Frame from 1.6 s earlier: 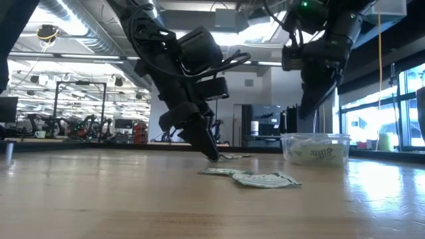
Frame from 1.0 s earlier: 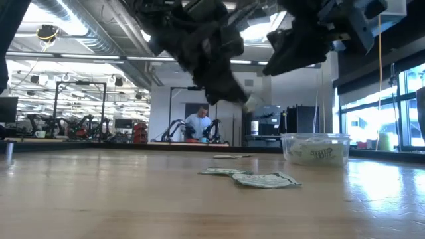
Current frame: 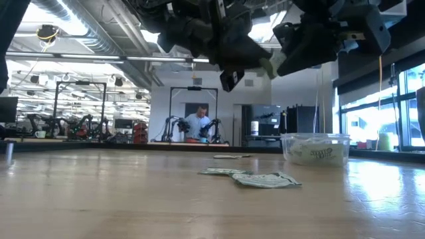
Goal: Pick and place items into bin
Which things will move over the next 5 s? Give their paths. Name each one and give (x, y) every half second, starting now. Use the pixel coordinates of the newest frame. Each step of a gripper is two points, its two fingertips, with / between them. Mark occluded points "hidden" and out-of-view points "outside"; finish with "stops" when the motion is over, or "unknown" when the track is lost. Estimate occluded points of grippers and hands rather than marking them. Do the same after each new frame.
green and white sweetener packet: (273, 64) (282, 79) (291, 93) (301, 111) (311, 146) stops
green and white sweetener packet: (225, 172) (225, 172) (225, 172) (225, 172) (225, 172) (225, 172) (225, 172) (230, 171) (236, 134) (247, 99) (249, 90)
robot's left gripper: (271, 61)/(271, 60) (270, 62)/(270, 60) (267, 67)/(267, 65) (267, 71)/(267, 63) (248, 93)/(243, 88) (235, 118)/(226, 118) (218, 165)/(211, 167) (214, 174)/(214, 174) (225, 131)/(225, 131) (243, 84)/(243, 84) (240, 70)/(240, 70)
robot's right gripper: (278, 74)/(272, 73) (278, 82)/(278, 82) (278, 82)/(278, 82) (285, 89)/(285, 89) (300, 103)/(300, 103) (297, 101)/(297, 100) (297, 101)/(297, 101) (297, 101)/(297, 101) (284, 90)/(284, 90) (272, 79)/(269, 82) (265, 77)/(265, 82)

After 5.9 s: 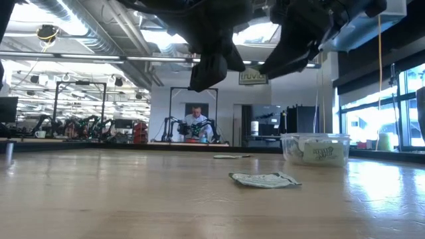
green and white sweetener packet: (253, 76) (252, 74) (264, 85) (287, 105) (309, 125) (310, 133) (312, 141) stops
green and white sweetener packet: (227, 157) (227, 157) (227, 157) (227, 157) (227, 157) (227, 157) (227, 157) (226, 157) (227, 151) (239, 120) (246, 92)
robot's left gripper: (243, 67)/(243, 67) (243, 67)/(243, 67) (244, 67)/(244, 71) (245, 94)/(245, 95) (234, 110)/(235, 109) (232, 135)/(233, 134) (221, 152)/(221, 153) (219, 158)/(219, 158) (219, 148)/(219, 148) (231, 121)/(231, 122) (243, 86)/(243, 86)
robot's right gripper: (260, 73)/(261, 79) (260, 70)/(260, 73) (263, 76)/(263, 76) (318, 110)/(318, 110) (319, 120)/(319, 120) (316, 119)/(316, 120) (316, 118)/(315, 121) (315, 118)/(314, 121) (302, 111)/(302, 115) (293, 106)/(292, 110) (279, 102)/(277, 103)

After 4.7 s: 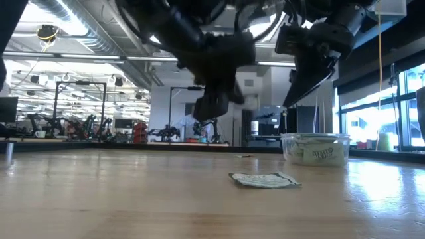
green and white sweetener packet: (246, 102) (246, 86) (247, 83) (250, 78) (266, 87) (293, 104) (315, 119) (308, 132) (309, 140) stops
robot's left gripper: (242, 101)/(242, 101) (242, 85)/(242, 85) (242, 85)/(242, 85) (247, 74)/(247, 74) (250, 81)/(250, 87) (254, 112)/(254, 113) (254, 106)/(255, 104) (250, 113)/(251, 111) (252, 114)/(253, 113) (256, 139)/(258, 139) (244, 154)/(245, 155)
robot's right gripper: (287, 103)/(285, 106) (271, 96)/(270, 97) (257, 82)/(257, 84) (254, 78)/(254, 80) (262, 88)/(262, 88) (316, 105)/(316, 105) (319, 121)/(318, 121) (311, 123)/(311, 124) (303, 122)/(304, 122) stops

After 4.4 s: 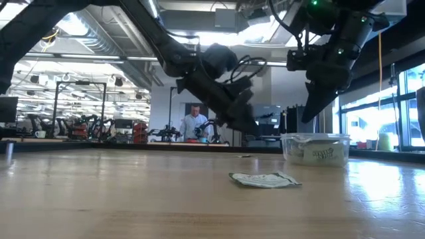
green and white sweetener packet: (244, 156) (244, 156) (244, 156) (244, 156) (244, 157) (242, 159) (242, 159) (243, 159) (243, 158) (246, 143) (260, 110)
robot's left gripper: (259, 135)/(261, 134) (247, 150)/(248, 151) (241, 159)/(241, 159) (241, 160)/(241, 160) (238, 153)/(238, 153) (244, 125)/(244, 125) (235, 148)/(236, 149) (233, 161)/(234, 162) (229, 168)/(229, 168) (238, 133)/(238, 133) (245, 107)/(245, 107)
robot's right gripper: (304, 123)/(304, 122) (304, 123)/(304, 123) (304, 123)/(304, 123) (305, 123)/(305, 123) (305, 123)/(305, 123) (299, 117)/(298, 116) (299, 116)/(298, 116) (299, 116)/(298, 116) (299, 116)/(298, 116) (296, 113)/(294, 112) (285, 98)/(282, 97)

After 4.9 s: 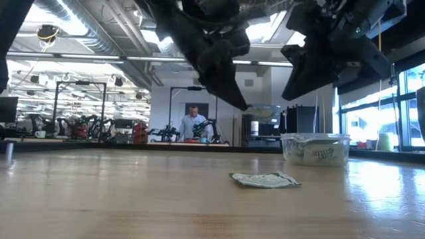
green and white sweetener packet: (259, 112) (265, 103) (272, 95) (273, 95) (299, 113) (311, 121) (314, 133) (315, 139) (316, 143) stops
robot's left gripper: (244, 110)/(244, 110) (252, 97)/(252, 97) (261, 89)/(261, 89) (260, 90)/(260, 90) (248, 104)/(247, 103) (243, 103)/(239, 104) (243, 103)/(238, 103) (249, 96)/(241, 97) (263, 128)/(256, 130) (281, 165)/(276, 168) (266, 184)/(265, 185)
robot's right gripper: (286, 99)/(284, 98) (286, 97)/(276, 93) (279, 93)/(273, 90) (278, 94)/(278, 93) (301, 109)/(301, 109) (316, 118)/(316, 118) (323, 134)/(323, 134) (315, 134)/(315, 134) (295, 119)/(297, 119) stops

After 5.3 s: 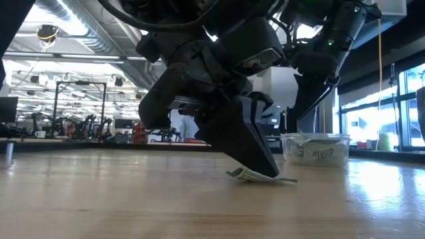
green and white sweetener packet: (260, 177) (252, 179) (248, 179) (236, 178) (234, 167) (255, 125) (254, 110) (259, 97) (261, 91) (289, 108) (308, 122)
robot's left gripper: (261, 186)/(261, 186) (255, 189)/(250, 191) (245, 201)/(241, 202) (236, 179)/(236, 179) (243, 160)/(242, 160) (262, 104)/(262, 104) (255, 95)/(255, 95) (259, 82)/(259, 82) (263, 73)/(263, 74) (250, 78)/(251, 80) (228, 78)/(228, 77)
robot's right gripper: (295, 118)/(297, 119) (295, 118)/(297, 119) (295, 118)/(298, 119) (295, 118)/(298, 119) (295, 118)/(298, 119) (297, 118)/(297, 119) (284, 102)/(280, 105) (266, 91)/(265, 95) (266, 91)/(266, 93) (274, 98)/(274, 99) (323, 122)/(323, 122)

